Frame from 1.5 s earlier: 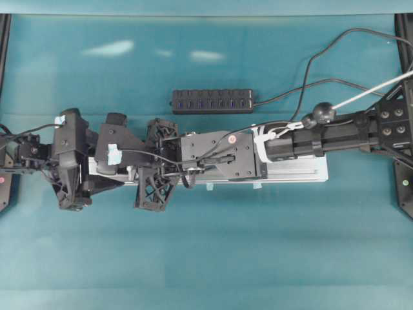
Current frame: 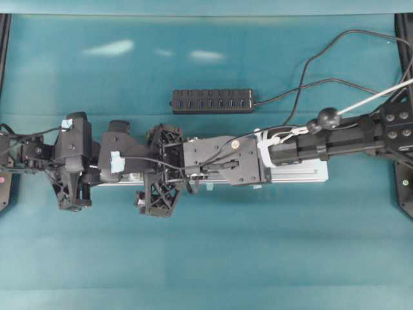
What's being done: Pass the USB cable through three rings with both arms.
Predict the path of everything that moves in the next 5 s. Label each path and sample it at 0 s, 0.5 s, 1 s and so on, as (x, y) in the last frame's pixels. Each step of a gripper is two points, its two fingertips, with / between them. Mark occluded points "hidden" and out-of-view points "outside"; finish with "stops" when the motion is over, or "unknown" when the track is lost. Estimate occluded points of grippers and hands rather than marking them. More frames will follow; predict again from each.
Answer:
black USB cable: (292, 118) (286, 115) (283, 113) stops
robot's left gripper: (120, 166)/(121, 177) (104, 165)/(104, 176) (94, 160)/(94, 171) (94, 161)/(94, 171) (97, 158)/(97, 169) (100, 158)/(99, 168) stops
robot's right gripper: (137, 196)/(144, 158) (140, 186)/(147, 147) (156, 178)/(161, 135) (179, 174)/(184, 131) stops

